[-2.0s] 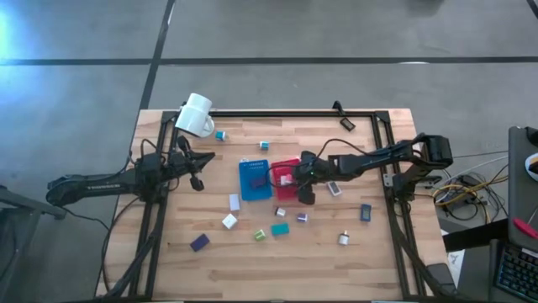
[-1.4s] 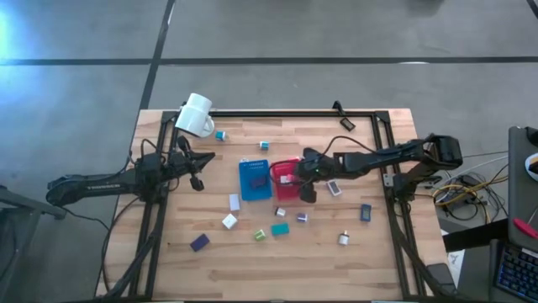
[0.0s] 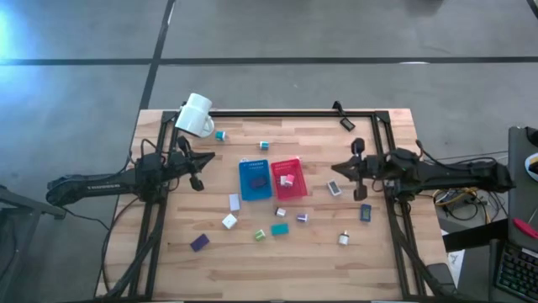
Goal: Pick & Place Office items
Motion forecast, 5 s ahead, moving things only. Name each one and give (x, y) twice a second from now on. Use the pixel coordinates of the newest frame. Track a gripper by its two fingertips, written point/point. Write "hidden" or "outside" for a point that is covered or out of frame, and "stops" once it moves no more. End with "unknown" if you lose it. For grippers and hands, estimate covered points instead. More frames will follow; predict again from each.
robot's left gripper: (215, 154)/(215, 155) (215, 154)/(215, 155) (216, 156)/(216, 157) (220, 159)/(220, 159) (225, 167)/(225, 167) (228, 182)/(228, 182) (230, 199)/(230, 199) (234, 205)/(236, 212) (229, 205)/(233, 219) (231, 202)/(234, 217) (234, 188)/(237, 207)
robot's right gripper: (332, 167)/(332, 167) (331, 167)/(331, 167) (336, 162)/(336, 162) (337, 152)/(337, 152) stops

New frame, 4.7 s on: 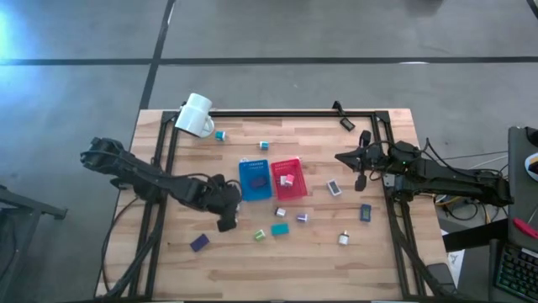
white charger block: (230, 221) (230, 221) (230, 221) (230, 221) hidden (178, 228) (169, 227) stops
robot's left gripper: (233, 195)/(236, 211) (231, 185)/(235, 204) (233, 190)/(235, 208) (237, 194)/(240, 212) (236, 196)/(242, 213) (236, 197)/(241, 214) (232, 192)/(236, 211) (241, 193)/(241, 212) (242, 199)/(242, 218) (241, 202)/(240, 217) (228, 190)/(229, 208)

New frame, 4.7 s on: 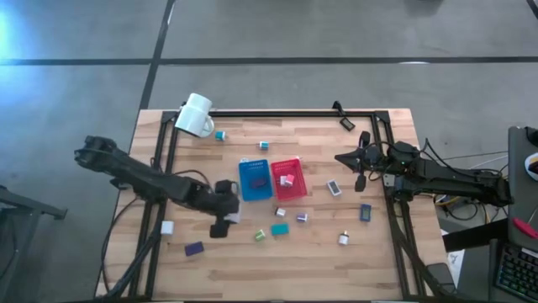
lavender eraser: (234, 214) (229, 195) (225, 176) (240, 170) (256, 180) (260, 183) (259, 187) stops
robot's left gripper: (238, 205)/(236, 221) (221, 171)/(225, 188) (216, 166)/(220, 182) (243, 159)/(248, 175) (259, 174)/(261, 189) (258, 174)/(260, 189) (258, 171)/(260, 190) (235, 170)/(236, 187) (222, 173)/(222, 174) (216, 184)/(216, 184) (216, 183)/(216, 184)
robot's right gripper: (335, 157)/(335, 157) (335, 157)/(335, 157) (335, 157)/(335, 157) (335, 157)/(335, 157) (335, 158)/(335, 158) (335, 158)/(335, 158) (334, 160)/(334, 160) (334, 160)/(334, 160) (334, 161)/(334, 161) (332, 166)/(332, 166) (331, 170)/(331, 170)

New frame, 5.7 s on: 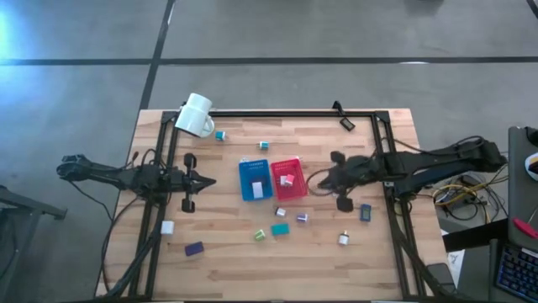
purple and white stamp: (302, 218) (302, 218) hidden hidden hidden (321, 185) (343, 174) (337, 169) (313, 166) hidden hidden
robot's right gripper: (318, 188)/(318, 187) (308, 218)/(308, 210) (303, 224)/(303, 212) (301, 225)/(301, 214) (301, 221)/(300, 215) (325, 185)/(325, 178) (342, 180)/(342, 173) (336, 173)/(337, 166) (311, 167)/(312, 161) (292, 184)/(292, 178) (290, 192)/(290, 186)

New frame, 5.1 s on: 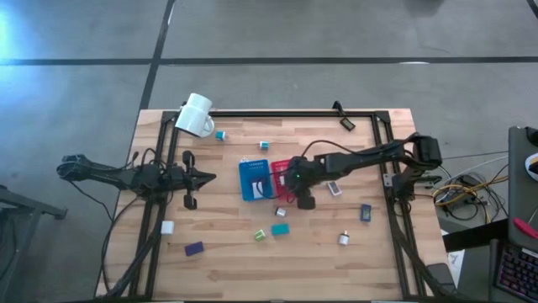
robot's left gripper: (215, 176)/(215, 176) (215, 176)/(216, 177) (216, 176)/(216, 176) (216, 176)/(216, 177) (214, 169)/(214, 169) (213, 166)/(213, 167) (212, 165)/(213, 165) (210, 164)/(210, 164) (215, 171)/(215, 171) (211, 205)/(211, 205) (205, 227)/(207, 237)
robot's right gripper: (291, 193)/(290, 185) (292, 191)/(290, 176) (325, 176)/(325, 174) (347, 182)/(347, 182) (353, 179)/(353, 179) (344, 171)/(344, 171) (340, 174)/(340, 174) (340, 174)/(340, 174) (340, 173)/(340, 173) (343, 170)/(343, 170) (344, 170)/(344, 170)

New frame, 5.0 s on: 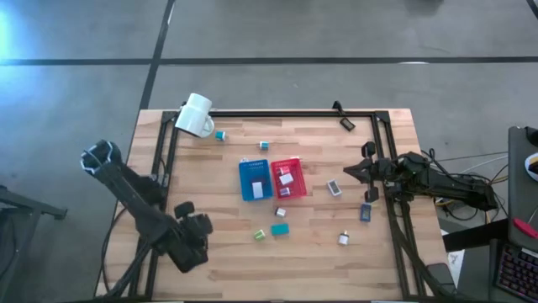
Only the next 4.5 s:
dark purple eraser: hidden hidden hidden hidden hidden (209, 204) (215, 193) (217, 184) stops
robot's left gripper: (205, 227)/(207, 237) (201, 237)/(206, 255) (194, 237)/(199, 254) (194, 238)/(198, 254) (198, 243)/(199, 252) (211, 214)/(211, 223) (221, 184)/(222, 192) (217, 179)/(218, 187) stops

